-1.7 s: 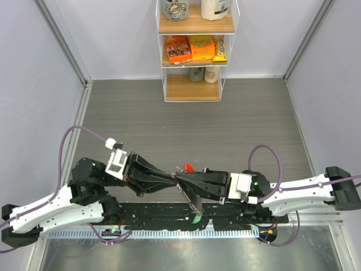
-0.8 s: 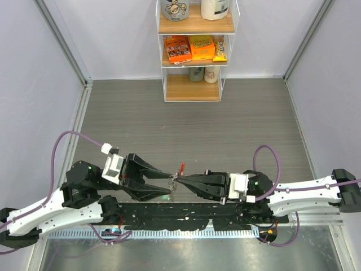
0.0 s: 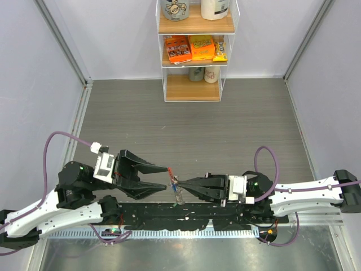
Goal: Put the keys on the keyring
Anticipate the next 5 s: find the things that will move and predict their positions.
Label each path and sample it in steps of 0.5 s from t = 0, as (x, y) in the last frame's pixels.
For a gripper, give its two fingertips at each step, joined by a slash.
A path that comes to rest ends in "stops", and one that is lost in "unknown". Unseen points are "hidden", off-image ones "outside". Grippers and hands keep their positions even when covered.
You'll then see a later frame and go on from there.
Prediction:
red-handled metal keyring: (176, 186) (176, 186) (176, 186) (176, 187) (178, 194) (179, 200) (177, 203) (176, 202) (178, 201) (179, 196) (176, 192)
key with green tag: (177, 204) (175, 205) (174, 205) (175, 207) (179, 217) (180, 224) (178, 224) (178, 220) (180, 219) (176, 214) (173, 209)
key with blue tag: (174, 188) (173, 188) (172, 188) (171, 188) (174, 194) (175, 199) (174, 202) (173, 203) (175, 200) (176, 194) (174, 191)
robot's left gripper: (167, 170)/(166, 186) (175, 173)/(174, 185) (175, 178)/(174, 184) (174, 181)/(174, 181) (176, 184)/(176, 184) (178, 194)/(178, 194) (176, 197)/(176, 197) (175, 197)/(175, 197) (173, 188)/(172, 194) (165, 180)/(164, 191) (171, 180)/(171, 190)
robot's right gripper: (177, 183)/(177, 182) (177, 183)/(177, 183) (176, 182)/(176, 181) (176, 181)/(176, 181) (186, 183)/(187, 171) (182, 193)/(182, 184) (181, 199)/(180, 190) (177, 197)/(177, 194) (179, 195)/(179, 195) (181, 190)/(181, 190) (180, 187)/(180, 187)

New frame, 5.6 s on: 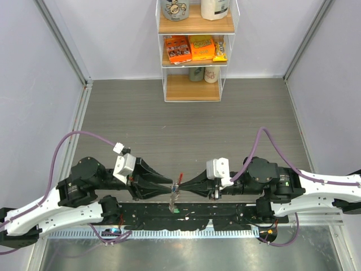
red-handled metal keyring: (176, 192) (178, 189) (178, 188) (177, 188) (176, 189) (177, 191) (177, 193) (178, 201) (179, 204) stops
key with green tag: (175, 210) (172, 207) (177, 207) (178, 208) (174, 209) (178, 211) (177, 210) (177, 218) (176, 221) stops
key with blue tag: (173, 189) (175, 189) (175, 189) (175, 188) (174, 187) (176, 190) (176, 193) (176, 202) (176, 206) stops
robot's left gripper: (173, 182)/(172, 189) (173, 186)/(173, 186) (173, 185)/(173, 185) (173, 183)/(173, 186) (175, 182)/(174, 188) (175, 185)/(175, 185) (176, 187)/(176, 187) (178, 198)/(178, 198) (176, 201)/(176, 201) stops
robot's right gripper: (179, 186)/(179, 186) (178, 186)/(178, 186) (176, 182)/(176, 181) (175, 181)/(175, 181) (175, 182)/(175, 182) (175, 183)/(175, 183) (187, 191)/(187, 177) (191, 202)/(190, 187) (185, 201)/(185, 187) (177, 201)/(177, 190) (175, 202)/(175, 194)

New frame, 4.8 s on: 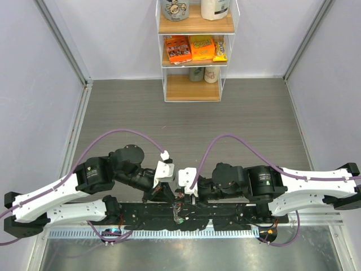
red-handled metal keyring: (178, 204) (176, 207) (174, 204) (179, 193) (177, 185) (177, 186) (178, 188) stops
key with green tag: (180, 221) (174, 223) (175, 221) (182, 212) (174, 204) (169, 201) (178, 205) (178, 211) (175, 207) (176, 208) (175, 211)
key with blue tag: (174, 205) (173, 207) (174, 206) (179, 191) (177, 181) (175, 181) (172, 184) (172, 186) (172, 190) (171, 191) hidden
robot's left gripper: (174, 201)/(174, 201) (174, 201)/(174, 201) (171, 195)/(170, 199) (168, 182)/(168, 190) (170, 178)/(170, 186) (168, 174)/(168, 183) (170, 176)/(170, 185) (170, 181)/(170, 186) (170, 184)/(170, 184) stops
robot's right gripper: (175, 201)/(175, 192) (174, 199)/(174, 198) (175, 198)/(175, 198) (179, 185)/(179, 185) (180, 176)/(180, 176) (178, 178)/(178, 178) (175, 182)/(175, 182) (175, 183)/(175, 182) (174, 183)/(174, 183) (174, 181)/(174, 181) (174, 178)/(174, 177)

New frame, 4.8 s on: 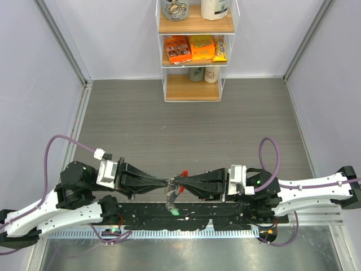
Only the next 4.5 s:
red-handled metal keyring: (176, 189) (175, 188) (178, 178) (192, 162) (211, 152) (209, 150) (206, 149) (201, 151) stops
key with green tag: (174, 211) (175, 211) (179, 202) (191, 181) (208, 164) (213, 157) (216, 150) hidden hidden (217, 148)
key with blue tag: hidden hidden (179, 162) (180, 162) hidden hidden hidden (195, 150) stops
robot's left gripper: (168, 183)/(168, 183) (168, 182)/(168, 182) (165, 179)/(165, 181) (154, 161)/(156, 190) (155, 158)/(164, 180) (154, 160)/(164, 179) (151, 160)/(162, 179) (152, 159)/(164, 177) (150, 155)/(164, 172) (148, 155)/(162, 172)
robot's right gripper: (174, 178)/(174, 178) (171, 176)/(171, 176) (172, 170)/(172, 170) (189, 151)/(189, 151) (215, 142)/(215, 142) (203, 141)/(203, 141) (185, 146)/(189, 144) (181, 146)/(197, 138) (201, 141)/(220, 137) (209, 130)/(231, 126)

